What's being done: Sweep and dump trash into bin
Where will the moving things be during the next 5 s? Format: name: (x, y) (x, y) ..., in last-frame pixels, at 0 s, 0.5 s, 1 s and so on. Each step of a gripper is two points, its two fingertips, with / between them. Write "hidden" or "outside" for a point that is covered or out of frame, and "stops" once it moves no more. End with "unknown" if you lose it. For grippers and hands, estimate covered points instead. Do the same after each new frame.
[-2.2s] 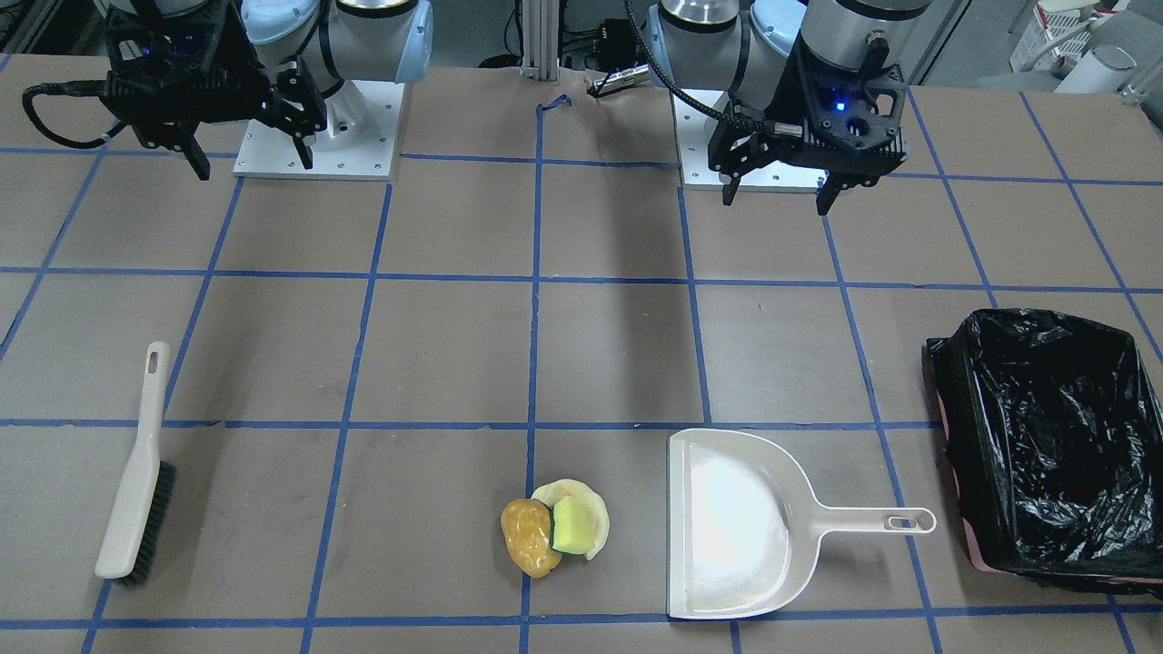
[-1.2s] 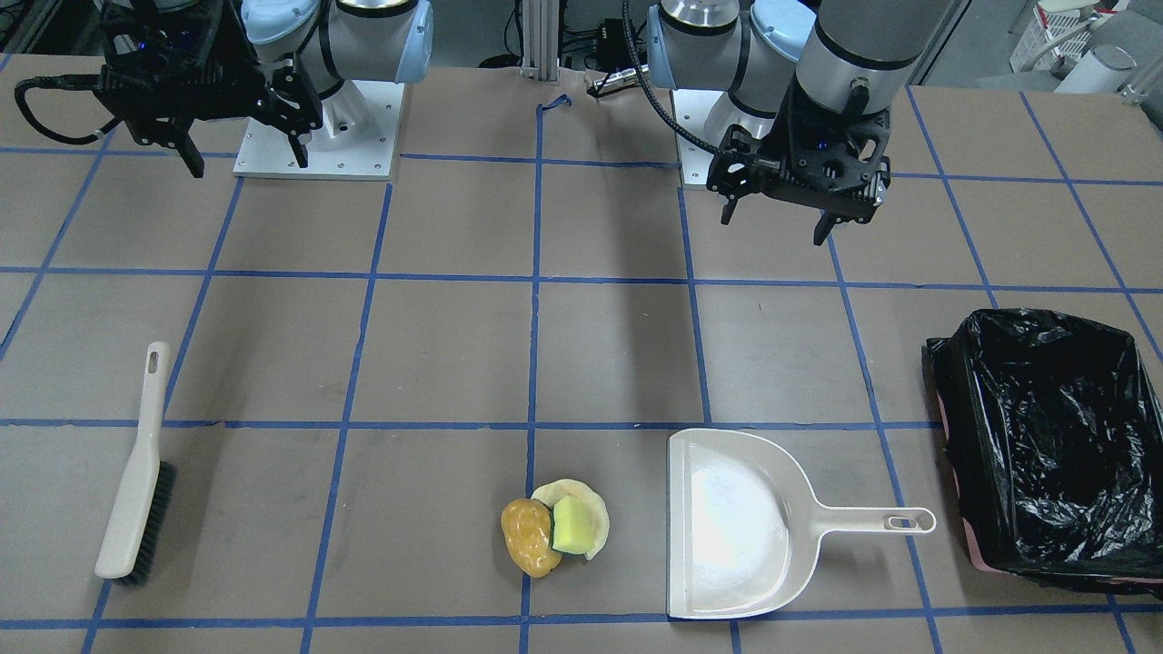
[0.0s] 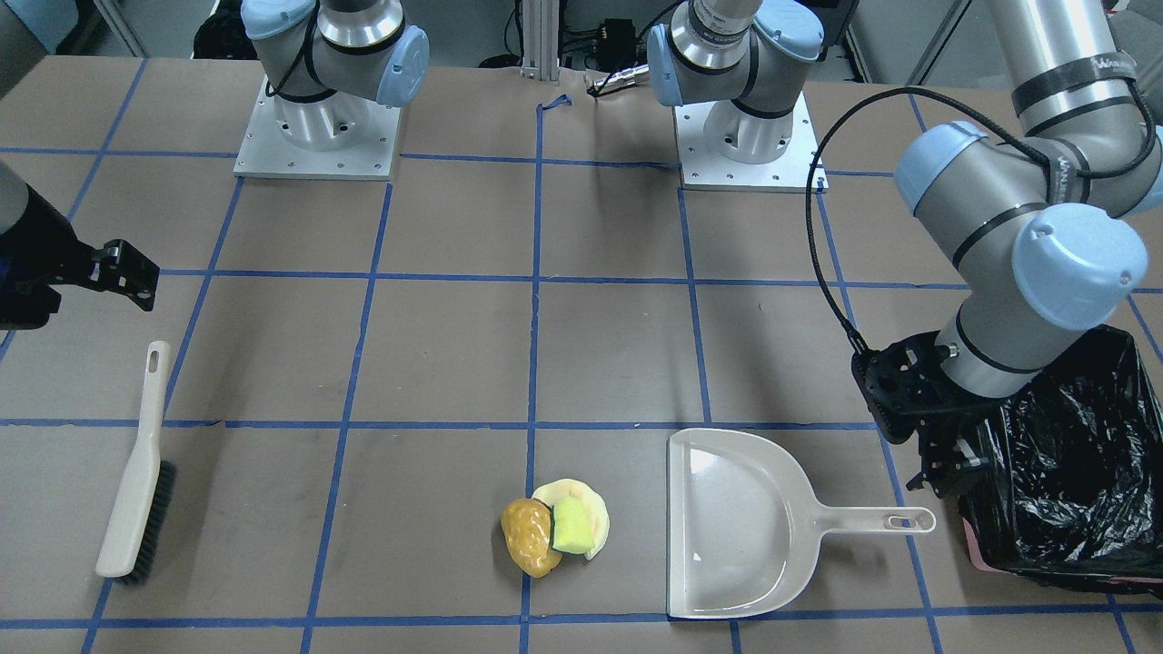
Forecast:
white hand brush: (140, 472) (140, 472) (140, 472) (140, 472) (140, 472) (140, 472) (140, 472) (141, 473) (159, 482) (177, 491) (261, 497)
robot's left gripper: (912, 481)/(875, 410) (904, 522)/(887, 449) (893, 543)/(878, 472) (898, 553)/(882, 482) (894, 548)/(880, 487) (889, 540)/(879, 496) (885, 532)/(879, 506) (885, 534)/(878, 508) (875, 530)/(871, 504) stops
robot's right gripper: (148, 302)/(61, 303) (181, 347)/(102, 351) (186, 374)/(111, 379) (175, 375)/(103, 379) (183, 381)/(116, 385) (178, 385)/(128, 388) (177, 385)/(134, 388) (167, 387)/(146, 388) (165, 388)/(145, 389) (195, 397)/(175, 398) (317, 410)/(298, 409)

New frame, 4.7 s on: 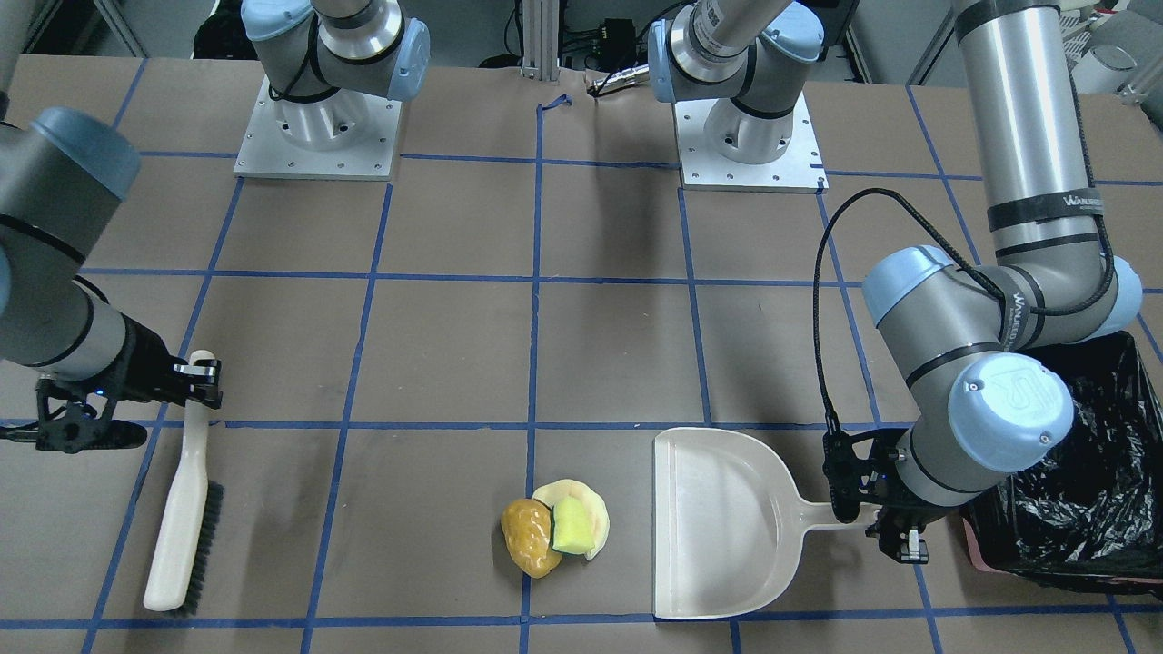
white hand brush: (187, 494) (317, 499) (442, 503) (486, 499) (530, 494) (577, 490) (628, 487) (646, 485) (602, 484) (544, 482) (384, 470)
white dustpan: (749, 521) (746, 521) (743, 521) (743, 521) (743, 521) (743, 521) (743, 521) (743, 522) (742, 522) (746, 522) (782, 514)
brown potato: (529, 538) (529, 538) (530, 538) (553, 541) (575, 544) (613, 548) (663, 554) (695, 559) (690, 563) (692, 566) (735, 559)
yellow-green sponge: (572, 525) (572, 525) (574, 525) (594, 525) (614, 525) (651, 525) (700, 525) (733, 526) (736, 528) (743, 529) (785, 517)
pale curved fruit slice: (580, 507) (580, 507) (580, 507) (594, 505) (607, 502) (638, 501) (684, 500) (714, 500) (714, 502) (718, 502) (753, 492)
robot's right gripper: (241, 403)/(222, 403) (369, 413)/(350, 412) (466, 413)/(448, 412) (510, 402)/(492, 401) (551, 401)/(533, 399) (608, 400)/(590, 398) (661, 392)/(643, 390) (692, 394)/(674, 391) (674, 390)/(655, 387) (586, 386)/(567, 382) (405, 380)/(383, 376)

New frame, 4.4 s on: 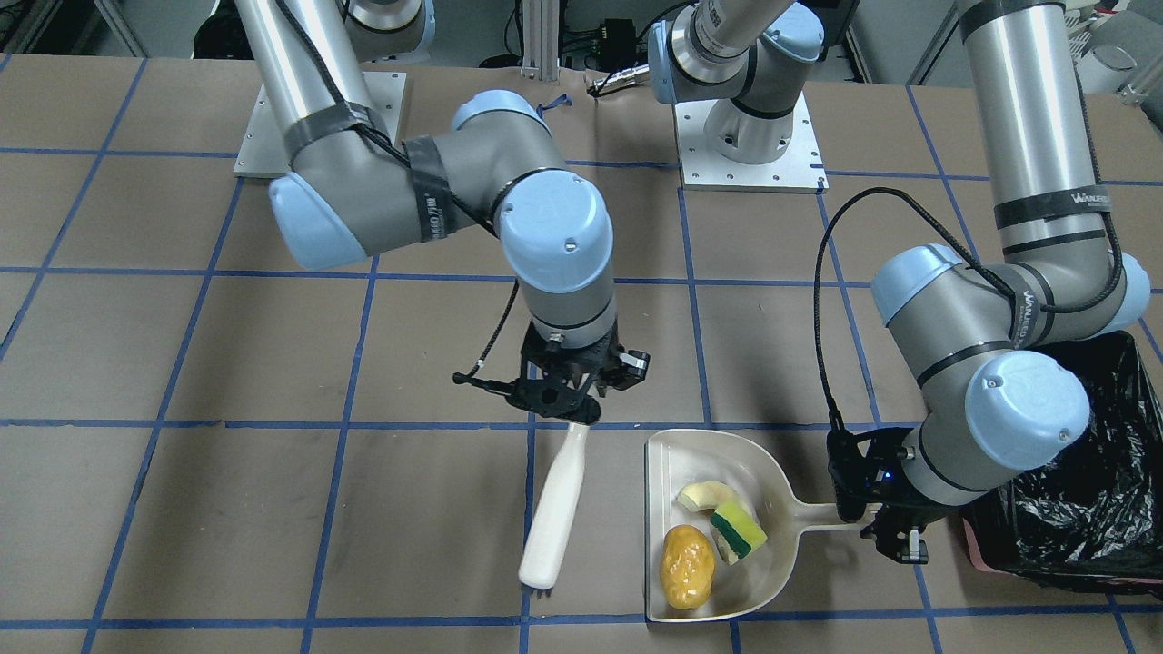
white hand brush: (563, 483) (403, 472) (243, 460) (153, 457) (131, 462) (127, 468) (127, 473) stops
white dustpan: (741, 523) (778, 515) (814, 507) (884, 482) (986, 439) (1052, 409) (1110, 382) (1148, 361) (1148, 354) (1148, 346) (1150, 343)
brown potato: (687, 567) (730, 560) (773, 554) (850, 528) (961, 483) (1036, 449) (1104, 416) (1145, 394) (1134, 392) (1123, 391) (1111, 391)
yellow-green sponge: (738, 530) (780, 518) (822, 506) (895, 477) (997, 431) (1063, 397) (1122, 366) (1158, 345) (1148, 345) (1139, 345) (1131, 346)
pale curved fruit slice: (714, 503) (749, 493) (784, 483) (849, 457) (944, 415) (1015, 386) (1081, 359) (1126, 340) (1128, 334) stops
robot's left gripper: (867, 532)/(862, 506) (888, 530)/(881, 503) (938, 511)/(928, 484) (1004, 467)/(990, 440) (1117, 411)/(1098, 386) outside outside outside outside outside outside
robot's right gripper: (603, 388)/(584, 383) (426, 381)/(404, 377) (270, 363)/(247, 360) (186, 363)/(165, 362) (161, 374)/(142, 373) (164, 385)/(146, 385) (163, 388)/(143, 388) (166, 390)/(147, 389) (166, 390)/(147, 389) (167, 391)/(149, 390) (178, 391)/(132, 390)

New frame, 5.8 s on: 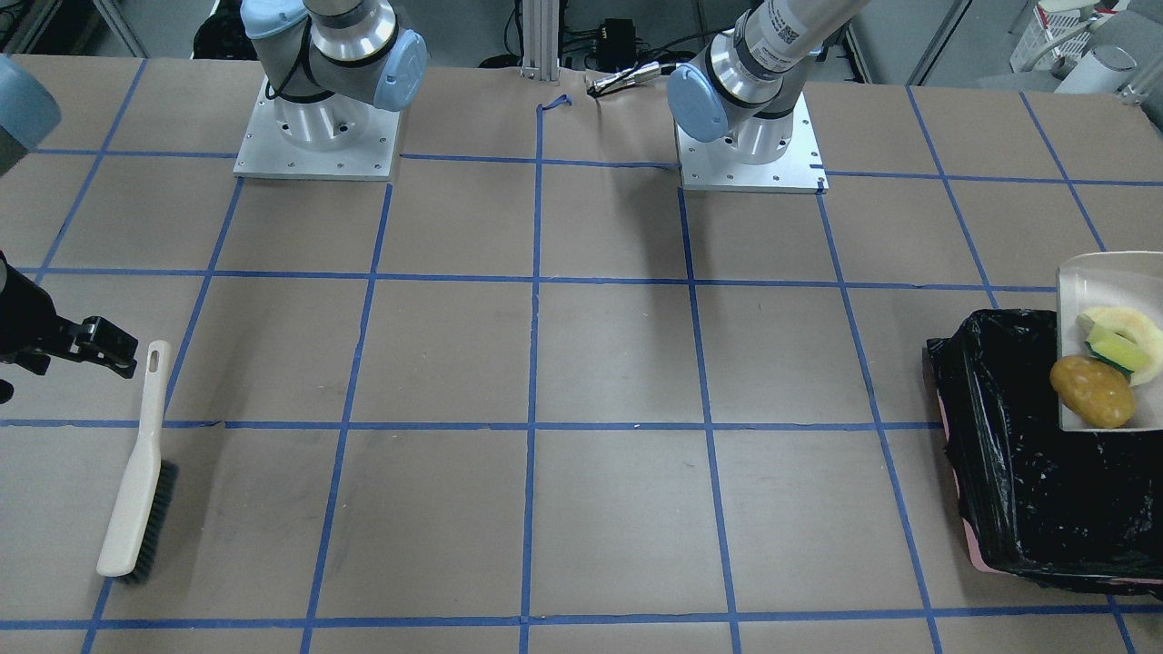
white dustpan: (1152, 340) (1148, 343) (1145, 346) (1141, 349) (1104, 358) (1026, 395) (872, 485) (814, 508) (764, 524) (753, 521) (749, 520)
brown potato: (1092, 391) (1068, 408) (1045, 426) (1021, 444) (1019, 445) (1019, 445) (1019, 445) hidden hidden hidden hidden
yellow-green sponge: (1118, 349) (1081, 360) (1045, 371) (1009, 383) hidden hidden (1007, 383) hidden hidden hidden hidden
robot's left gripper: outside outside outside outside outside (1144, 442)/(1136, 414) (1016, 495)/(1007, 466) (922, 526)/(916, 498) (895, 532)/(890, 504) (878, 528)/(873, 502) (874, 538)/(864, 490)
robot's right gripper: (133, 372)/(53, 369) (110, 317)/(16, 310) (207, 292)/(107, 292) (290, 280)/(192, 287) (290, 263)/(191, 268) (310, 254)/(213, 262) (332, 248)/(242, 256) stops

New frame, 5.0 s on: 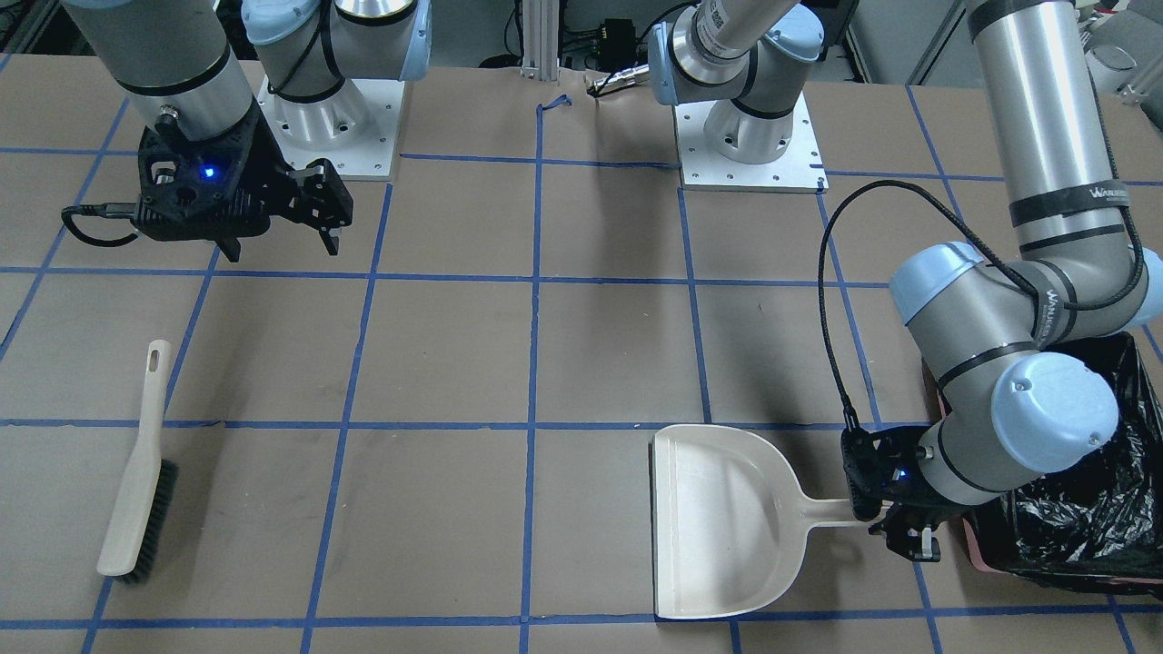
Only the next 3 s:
robot's left gripper: (874, 538)/(865, 490) (889, 511)/(870, 453) (932, 399)/(893, 350) (898, 299)/(833, 266) (837, 264)/(759, 251) (846, 239)/(754, 239) (848, 227)/(758, 228)

